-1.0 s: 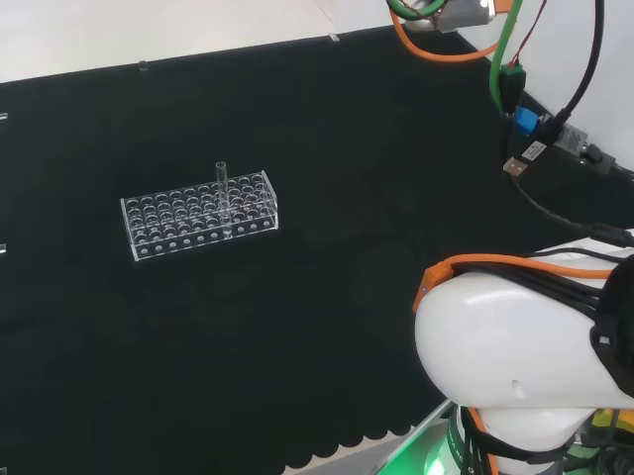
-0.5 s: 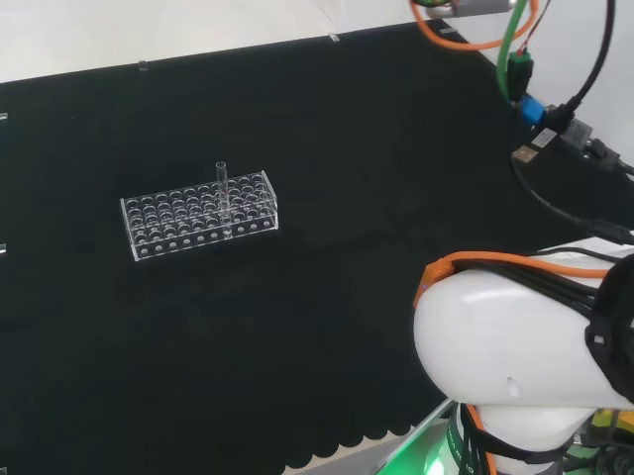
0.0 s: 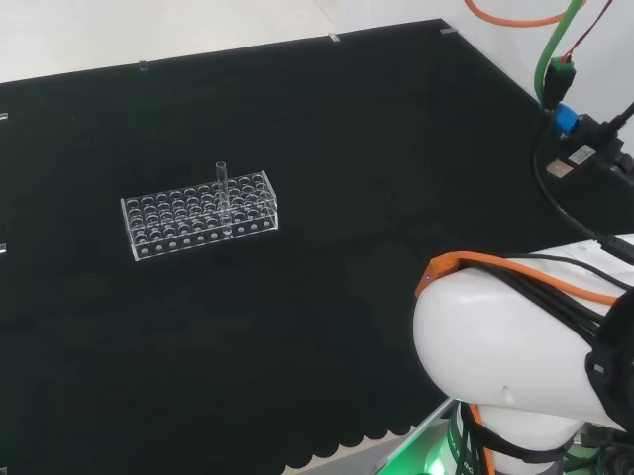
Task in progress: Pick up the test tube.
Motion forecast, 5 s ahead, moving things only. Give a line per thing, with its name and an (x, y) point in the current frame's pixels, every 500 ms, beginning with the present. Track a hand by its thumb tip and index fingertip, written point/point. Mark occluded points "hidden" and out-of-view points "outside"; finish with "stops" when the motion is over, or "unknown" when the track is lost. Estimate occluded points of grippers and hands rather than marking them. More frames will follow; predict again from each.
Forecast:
robot hand: outside outside outside (319, 27)/(325, 0) (296, 50)/(300, 0) (269, 72)/(270, 27) (238, 91)/(237, 49) (214, 109)/(211, 70) (205, 134)/(202, 97) (211, 163)/(207, 128) (210, 186)/(205, 154)

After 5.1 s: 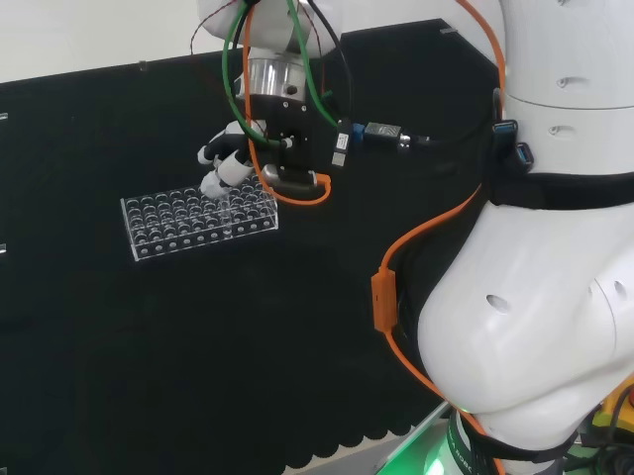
clear test tube: (224, 200) (224, 200) (224, 200) (224, 200) (220, 201) (220, 201) (220, 201) (219, 200) (218, 200) (217, 197) (216, 186)
robot hand: (209, 191)/(204, 159) (213, 192)/(207, 163) (216, 194)/(210, 167) (220, 195)/(213, 171) (215, 196)/(209, 174) (216, 192)/(211, 171) (215, 192)/(210, 172) (213, 189)/(208, 172) (211, 186)/(207, 171) (209, 182)/(205, 166) (209, 171)/(204, 155)

